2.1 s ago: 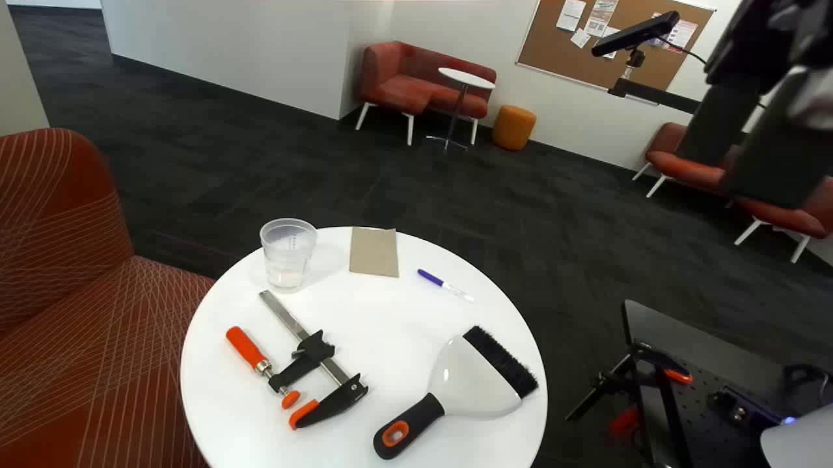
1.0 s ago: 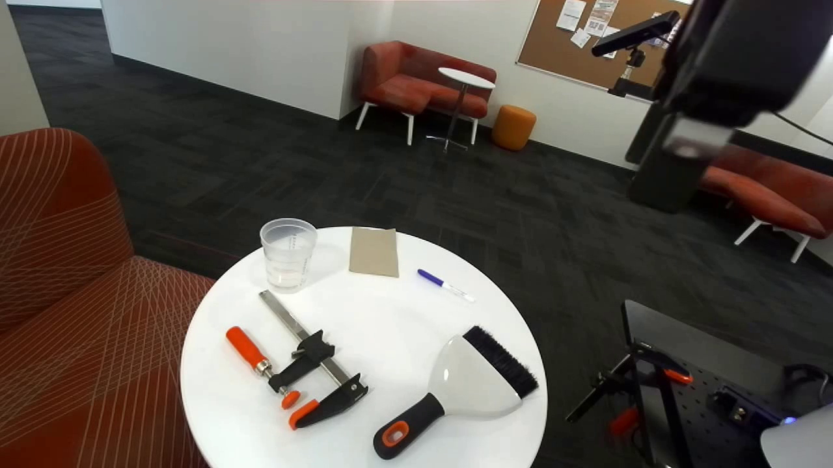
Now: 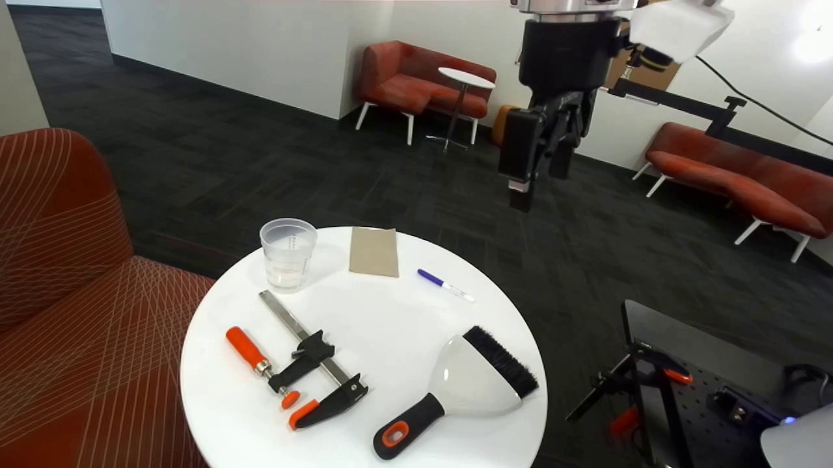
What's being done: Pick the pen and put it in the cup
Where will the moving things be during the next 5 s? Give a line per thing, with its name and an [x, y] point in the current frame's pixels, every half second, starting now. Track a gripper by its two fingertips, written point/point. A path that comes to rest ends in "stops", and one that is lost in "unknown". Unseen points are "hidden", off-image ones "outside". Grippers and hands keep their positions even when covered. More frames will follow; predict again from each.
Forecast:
gripper: [553, 178]/[518, 207] [557, 178]/[522, 207] [541, 183]/[502, 209] [495, 209]/[456, 232] [471, 223]/[441, 247] [469, 230]/[443, 254] [468, 234]/[442, 258] [462, 246]/[439, 271] [452, 252]/[433, 276] [442, 257]/[422, 279] [438, 261]/[418, 283]

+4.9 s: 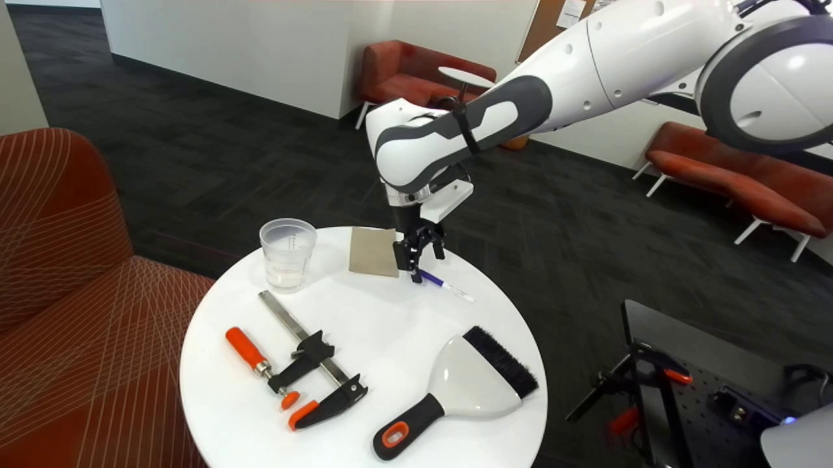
white pen with purple cap: [445, 285] [445, 285] [444, 284] [439, 279] [424, 265] [385, 229] [342, 206] [334, 202] [322, 193] [302, 183] [291, 197]
gripper: [439, 260]/[419, 281] [436, 264]/[416, 285] [430, 273]/[421, 282] [428, 275]/[425, 278] [407, 248]/[403, 251] [374, 206]/[369, 207] [338, 174]/[333, 173] [336, 172]/[330, 171] [325, 158]/[319, 156] [307, 148]/[300, 146] [294, 161]/[288, 160]

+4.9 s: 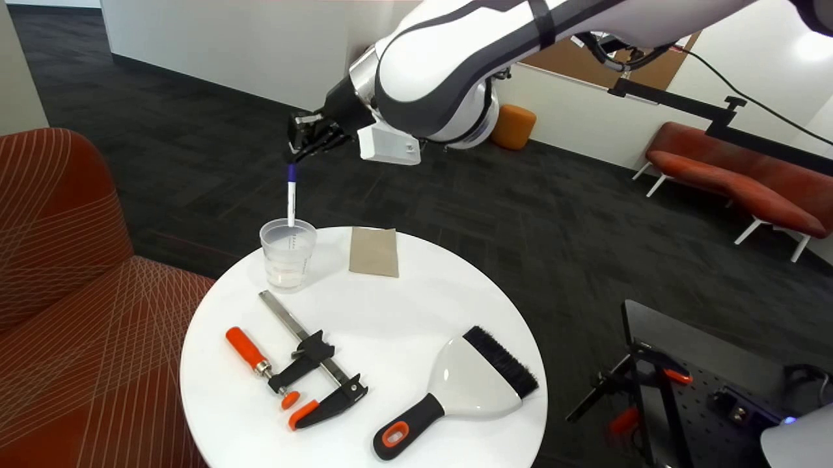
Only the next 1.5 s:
white pen with purple cap: [292, 194] [290, 222] [287, 247] [284, 256]
gripper: [295, 157]/[289, 157] [293, 176]/[287, 176] [302, 173]/[275, 175] [312, 144]/[275, 140]

